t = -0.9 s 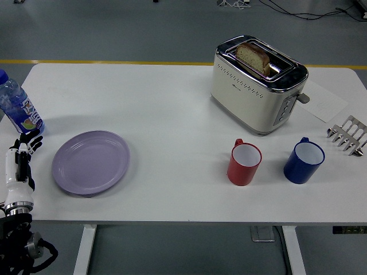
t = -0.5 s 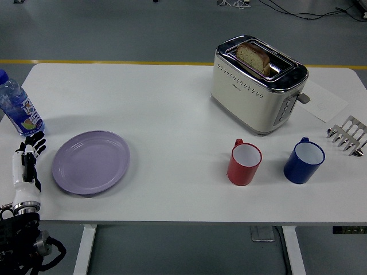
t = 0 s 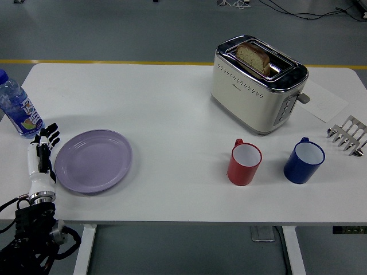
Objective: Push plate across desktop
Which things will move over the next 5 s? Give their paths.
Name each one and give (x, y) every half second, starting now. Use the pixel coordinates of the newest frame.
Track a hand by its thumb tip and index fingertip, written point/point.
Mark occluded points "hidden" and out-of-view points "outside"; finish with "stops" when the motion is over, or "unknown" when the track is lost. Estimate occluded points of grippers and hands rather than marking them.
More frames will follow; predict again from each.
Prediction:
purple plate: (93, 161) (110, 155) (117, 152) (120, 151) (120, 151) (120, 151) (125, 151) (141, 153) (153, 155) (165, 159) (176, 165)
black and white robot hand: (42, 130)/(55, 124) (64, 124)/(76, 119) (87, 122)/(100, 117) (91, 117)/(105, 111) (75, 114)/(88, 108) (69, 123)/(82, 118) (82, 125)/(95, 120) (102, 125)/(116, 122) (116, 124)/(129, 121) (131, 127)/(144, 125) (146, 129)/(159, 128)

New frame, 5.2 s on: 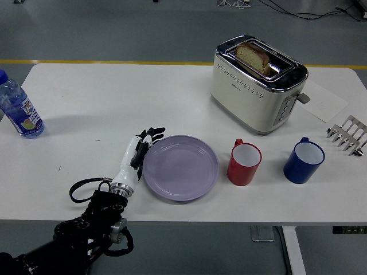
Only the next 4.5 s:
black and white robot hand: (151, 129)/(165, 129) (150, 124)/(163, 123) (103, 104)/(118, 101) (36, 97)/(56, 92) (3, 118)/(26, 114) (5, 126)/(28, 122) (13, 124)/(36, 120) (14, 122)/(37, 118) (7, 121)/(30, 117) (1, 126)/(15, 122)

